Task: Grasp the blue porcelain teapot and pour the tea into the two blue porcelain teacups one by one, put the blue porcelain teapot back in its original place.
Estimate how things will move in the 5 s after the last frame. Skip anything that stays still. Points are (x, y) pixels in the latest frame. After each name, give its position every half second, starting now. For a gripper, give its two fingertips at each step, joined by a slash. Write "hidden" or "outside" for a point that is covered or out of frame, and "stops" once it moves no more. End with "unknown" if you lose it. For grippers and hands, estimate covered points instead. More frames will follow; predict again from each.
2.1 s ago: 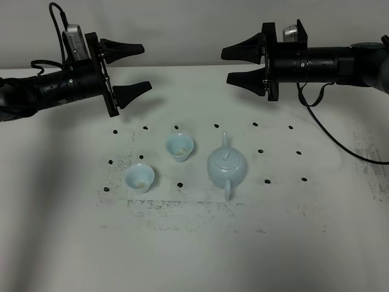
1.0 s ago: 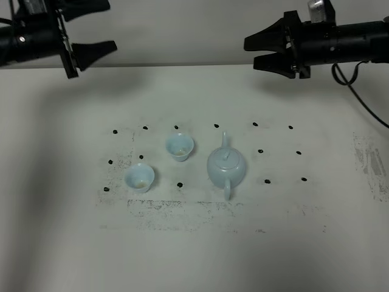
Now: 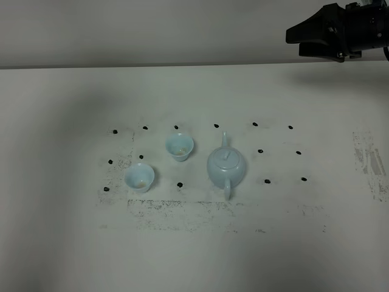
right gripper: (286, 36)/(299, 50) (286, 36)/(299, 50) (286, 37)/(299, 50) (286, 37)/(300, 50) (287, 41)/(301, 53) (288, 45)/(302, 57) (284, 62)/(298, 68) (272, 93)/(285, 87) (261, 130)/(273, 112) (257, 185)/(268, 162) (247, 203)/(257, 178)

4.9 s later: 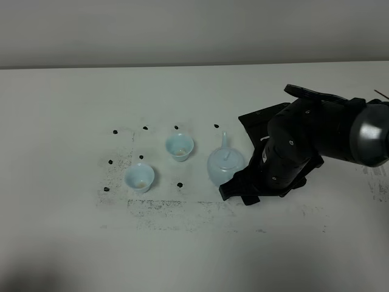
right gripper: (248, 203)/(258, 178) (243, 204)/(253, 179) (235, 204)/(241, 180) (230, 204)/(235, 181) (224, 208)/(228, 185) (220, 212)/(224, 189) (222, 211)/(226, 188) (230, 208)/(232, 186) (234, 208)/(234, 186) (238, 209)/(236, 186) (243, 208)/(239, 186)

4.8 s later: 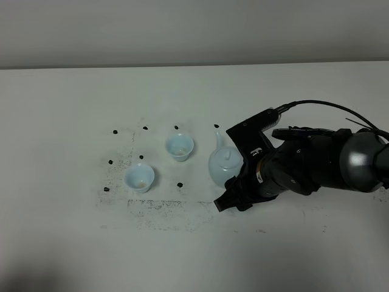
right gripper: (241, 209)/(237, 186) (248, 208)/(242, 186) (255, 207)/(248, 185) (266, 208)/(262, 185) (278, 205)/(279, 185) (276, 196)/(282, 178) (264, 189)/(275, 176) (255, 187)/(268, 177) (252, 190)/(266, 180) (249, 190)/(264, 180) (248, 191)/(263, 180)

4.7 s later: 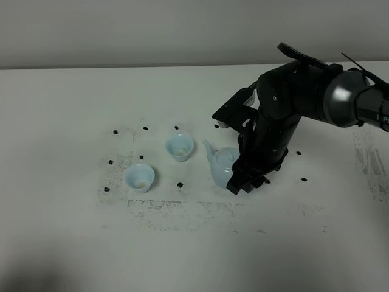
right gripper: (248, 190)/(263, 180) (248, 191)/(263, 181) (248, 191)/(263, 181) (248, 190)/(263, 180) (248, 191)/(262, 181) (247, 192)/(262, 181) (246, 192)/(261, 181) (246, 190)/(260, 180) (247, 189)/(257, 181) (248, 187)/(254, 182) (249, 185)/(252, 182)

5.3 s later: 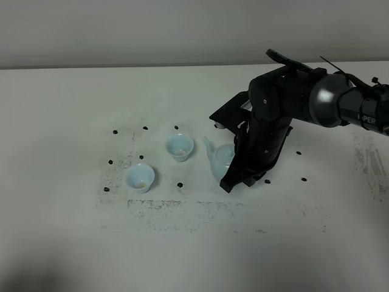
blue porcelain teapot: (229, 164) (230, 160) (228, 150) (217, 130) (216, 126) (219, 126) (220, 123) (220, 120) (219, 120) stops
right gripper: (249, 185)/(253, 182) (250, 179)/(254, 176) (252, 164)/(255, 161) (244, 138)/(246, 135) (244, 130)/(246, 127) (247, 127)/(247, 124) (248, 123)/(248, 120) (248, 119)/(247, 116) (245, 116)/(245, 113) (243, 113)/(243, 110) (242, 114)/(242, 111)

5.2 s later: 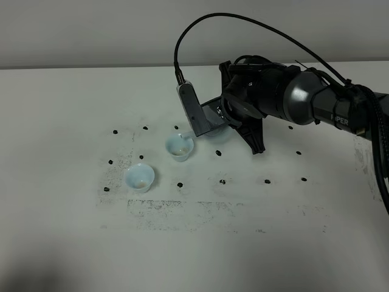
blue porcelain teapot: (216, 122) (218, 117) (219, 117) (219, 116) (219, 115) (220, 114) (221, 114) (221, 113) (220, 113) (217, 112) (210, 108)
right gripper: (242, 114)/(241, 111) (243, 108)/(242, 105) (242, 106)/(241, 103) (242, 104)/(241, 101) (241, 102)/(240, 99) (242, 101)/(241, 98) (242, 100)/(241, 97) (242, 99)/(241, 96) (242, 99)/(241, 96) (240, 101)/(239, 98) (237, 101)/(236, 98)

